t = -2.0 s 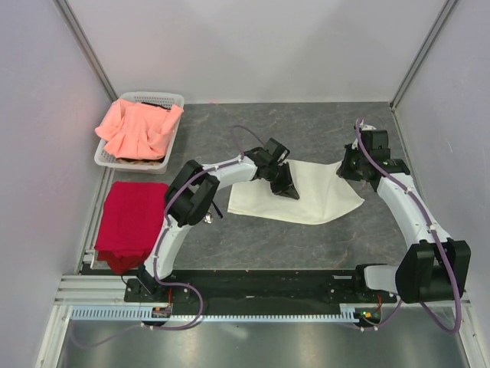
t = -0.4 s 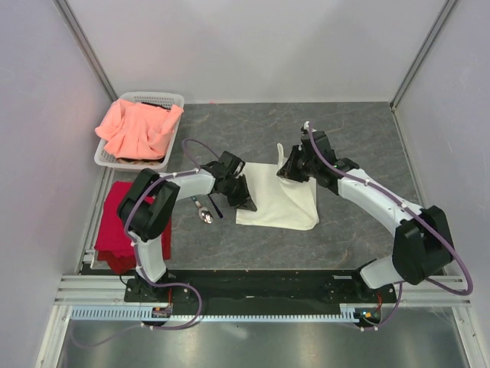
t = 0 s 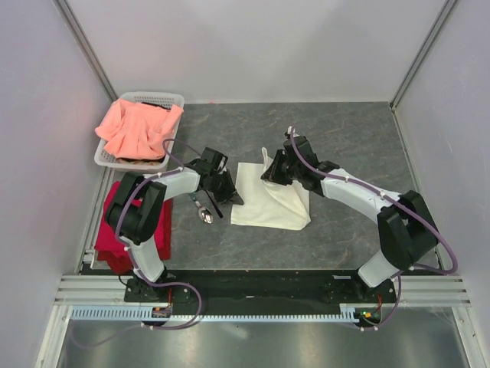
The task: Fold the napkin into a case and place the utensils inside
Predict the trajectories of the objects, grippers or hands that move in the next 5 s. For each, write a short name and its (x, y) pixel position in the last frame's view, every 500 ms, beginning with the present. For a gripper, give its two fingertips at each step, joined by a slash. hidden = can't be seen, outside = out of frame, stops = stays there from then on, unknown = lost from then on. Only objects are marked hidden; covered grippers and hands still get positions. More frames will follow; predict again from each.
cream cloth napkin: (270, 195) (266, 196) (264, 196) (265, 197) (265, 197) (264, 198) (270, 200) (271, 201) (271, 201) (271, 201) (273, 205)
robot's left gripper: (243, 203)/(243, 203) (245, 206)/(245, 206) (245, 206)/(245, 206) (237, 210)/(237, 210) (245, 173)/(245, 173) (253, 177)/(253, 177) (250, 196)/(250, 196) (253, 202)/(253, 202) (242, 195)/(242, 195) stops
robot's right gripper: (263, 177)/(263, 177) (251, 184)/(251, 184) (243, 187)/(243, 187) (236, 186)/(248, 189) (273, 188)/(290, 191) (280, 192)/(287, 193) (282, 182)/(287, 183) (273, 188)/(290, 188) (249, 199)/(266, 199) (259, 200)/(259, 200) (269, 234)/(269, 234)

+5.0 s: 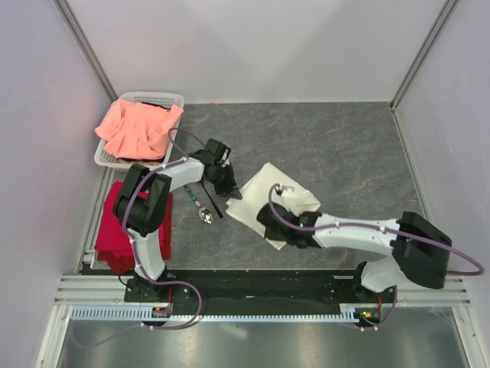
cream cloth napkin: (273, 205) (271, 212) (269, 220) (269, 220) (265, 219) (267, 221) (272, 223) (282, 216) (289, 208) stops
robot's left gripper: (241, 197)/(241, 197) (244, 198)/(244, 198) (262, 202)/(262, 202) (257, 207)/(257, 207) (258, 204)/(258, 204) (257, 202)/(257, 202) (257, 202)/(257, 202) (264, 205)/(264, 205) (254, 205)/(258, 204) (243, 239)/(249, 238) (249, 237)/(254, 235)
robot's right gripper: (268, 229)/(268, 229) (271, 242)/(292, 247) (284, 203)/(304, 205) (274, 220)/(277, 219) (283, 240)/(286, 240) (298, 243)/(304, 243) (296, 207)/(301, 207) (297, 183)/(301, 182) (303, 183)/(324, 183) (323, 221)/(334, 224) (325, 225)/(331, 227)

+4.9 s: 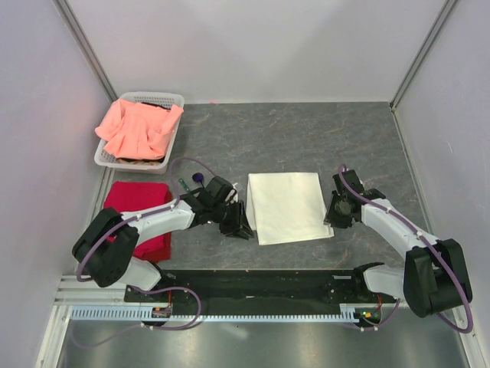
cream cloth napkin: (289, 208) (289, 208) (289, 208) (288, 207) (285, 207) (284, 208) (284, 208) (283, 208) (282, 208) (281, 206) (279, 202)
robot's left gripper: (249, 237)/(253, 235) (252, 240)/(257, 238) (257, 240)/(262, 238) (255, 236)/(255, 236) (251, 236)/(251, 236) (250, 237)/(250, 237) (250, 237)/(250, 237) (250, 237)/(250, 237) (249, 237)/(252, 236) (250, 238)/(255, 237) (260, 201)/(260, 201)
robot's right gripper: (325, 223)/(331, 225) (325, 229)/(330, 231) (326, 230)/(327, 230) (325, 230)/(325, 230) (324, 233)/(325, 234) (316, 232)/(332, 238) (319, 234)/(328, 238) (318, 235)/(327, 237) (316, 233)/(316, 233) (316, 233)/(316, 233) (313, 213)/(313, 213)

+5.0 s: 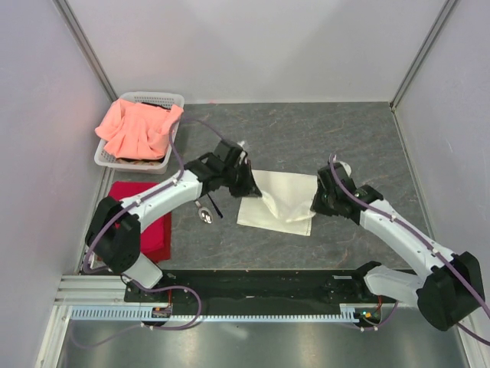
cream cloth napkin: (279, 202) (279, 183) (278, 186) (276, 195) (277, 198) (277, 200) stops
robot's left gripper: (260, 194)/(260, 194) (262, 133)/(262, 133) (259, 140)/(259, 140) (244, 186)/(244, 186) (244, 205)/(244, 205) (243, 211)/(243, 211) (245, 219)/(245, 219) (246, 217)/(246, 217) (245, 222)/(245, 222) (243, 225)/(244, 225) (239, 219)/(242, 219)
robot's right gripper: (313, 208)/(313, 208) (312, 148)/(312, 148) (308, 155)/(308, 155) (299, 204)/(299, 204) (303, 214)/(303, 214) (305, 215)/(305, 215) (308, 222)/(308, 222) (309, 222)/(309, 222) (311, 226)/(311, 226) (309, 227)/(311, 228) (306, 224)/(319, 228)

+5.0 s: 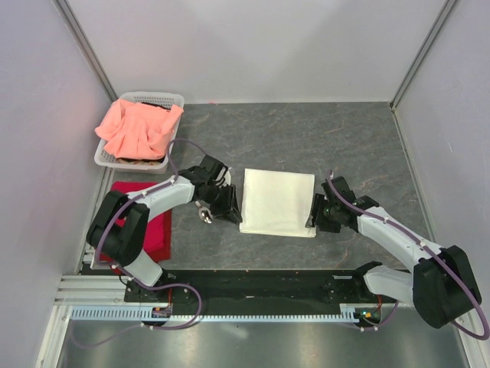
robot's left gripper: (237, 221)/(241, 220) (246, 224)/(246, 224) (247, 222)/(247, 222) (248, 219)/(248, 219) (243, 227)/(243, 226) (245, 231)/(245, 231) (246, 229)/(246, 229) (245, 238)/(245, 238) stops
robot's right gripper: (307, 225)/(320, 229) (307, 226)/(310, 227) (306, 230)/(309, 231) (309, 226)/(309, 226) (312, 231)/(312, 231) (313, 230)/(313, 230) (308, 222)/(308, 222) (281, 201)/(281, 201) (260, 188)/(260, 188) (254, 183)/(254, 183) (249, 179)/(249, 179)

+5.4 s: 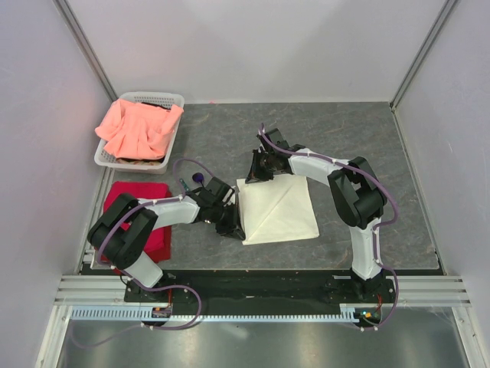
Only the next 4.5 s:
robot's left gripper: (245, 238)/(245, 238) (240, 233)/(242, 233) (245, 225)/(246, 225) (244, 238)/(244, 238) (245, 238)/(245, 238) (245, 238)/(245, 238) (249, 230)/(249, 230) (247, 239)/(247, 239) (243, 210)/(251, 208) (237, 190)/(245, 187)
robot's right gripper: (248, 181)/(248, 181) (244, 178)/(251, 179) (264, 167)/(277, 170) (286, 175)/(289, 176) (290, 178)/(293, 178) (295, 181)/(297, 181) (299, 171)/(303, 172) (302, 177)/(304, 178) (299, 164)/(314, 166) (278, 194)/(281, 194)

